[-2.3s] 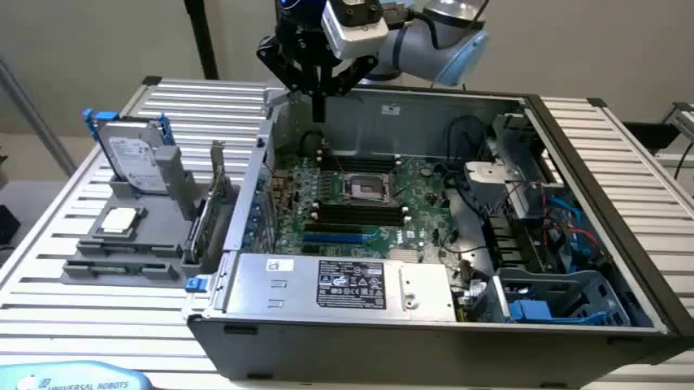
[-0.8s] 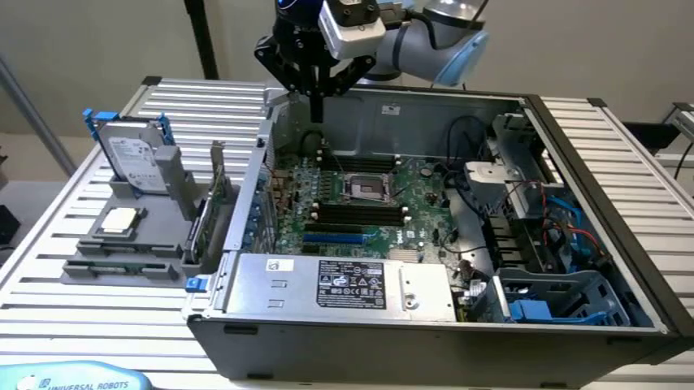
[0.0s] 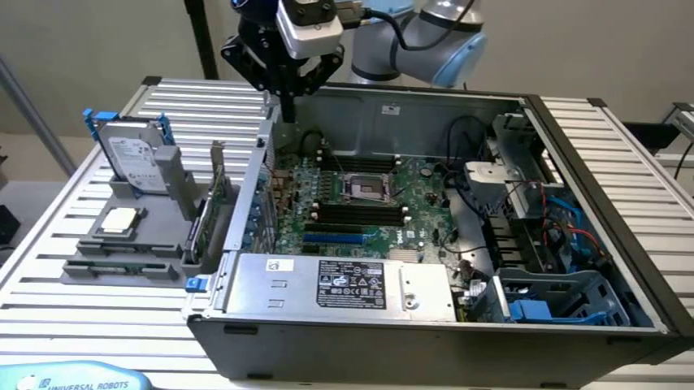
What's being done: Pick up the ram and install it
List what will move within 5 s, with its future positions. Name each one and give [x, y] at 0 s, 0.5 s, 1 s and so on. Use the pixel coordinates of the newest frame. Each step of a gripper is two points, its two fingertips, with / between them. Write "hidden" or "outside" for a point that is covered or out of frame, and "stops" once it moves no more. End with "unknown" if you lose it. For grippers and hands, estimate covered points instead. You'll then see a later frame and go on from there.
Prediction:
gripper: [293, 117]/[292, 117] [274, 117]/[274, 117] [256, 117]/[255, 117] [237, 118]/[236, 118] [217, 120]/[217, 120] [198, 122]/[197, 122] [178, 125]/[177, 125] [157, 129]/[157, 129] [137, 133]/[136, 133] [119, 139]/[119, 139] [105, 146]/[104, 146]

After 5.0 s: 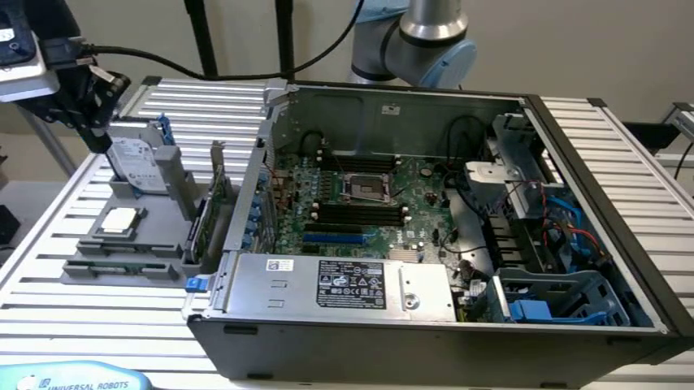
gripper: [105, 146]/[104, 146] [92, 153]/[91, 153] [79, 159]/[78, 159] [74, 160]/[73, 160] stops

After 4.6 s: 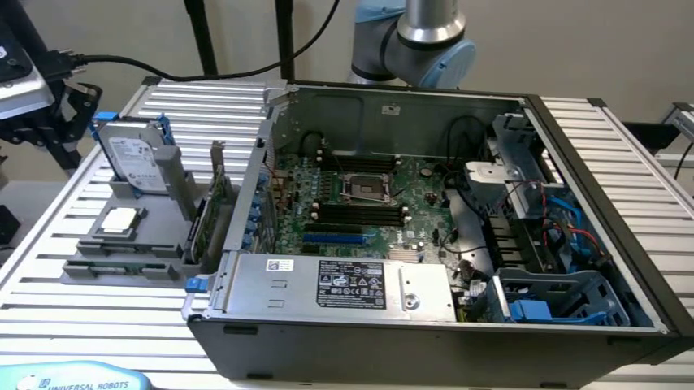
gripper: [73, 162]/[73, 162] [73, 163]/[72, 163] [73, 164]/[72, 164] [73, 165]/[72, 166] [73, 167]/[72, 167] [73, 168]/[72, 168] [73, 170]/[73, 170] [73, 171]/[73, 171] [74, 173]/[73, 173] stops

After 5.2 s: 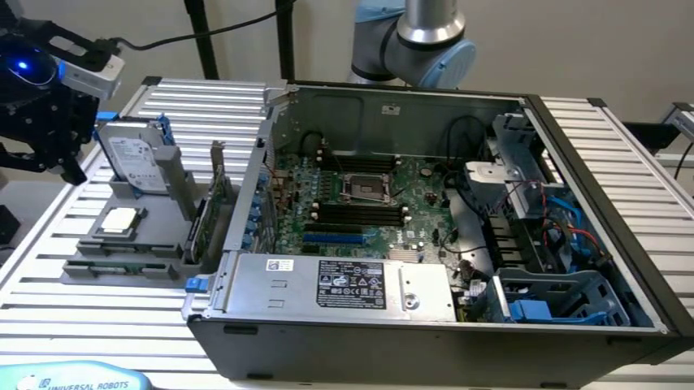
gripper: [76, 179]/[75, 179] [77, 181]/[76, 181] [78, 184]/[78, 184] [80, 188]/[79, 188] [81, 193]/[80, 193] [82, 198]/[81, 198] [84, 204]/[84, 204] [88, 211]/[88, 212] [97, 213]/[88, 226] [101, 219]/[89, 236] [104, 226]/[93, 243]

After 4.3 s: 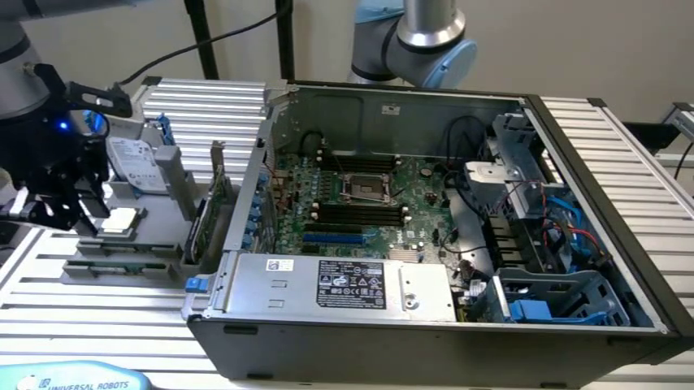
gripper: [100, 216]/[88, 233] [103, 224]/[91, 241] [106, 229]/[95, 246] [110, 233]/[99, 251] [113, 238]/[102, 255] [115, 243]/[105, 260] [118, 247]/[108, 264] [120, 251]/[111, 268] [123, 254]/[114, 271] stops

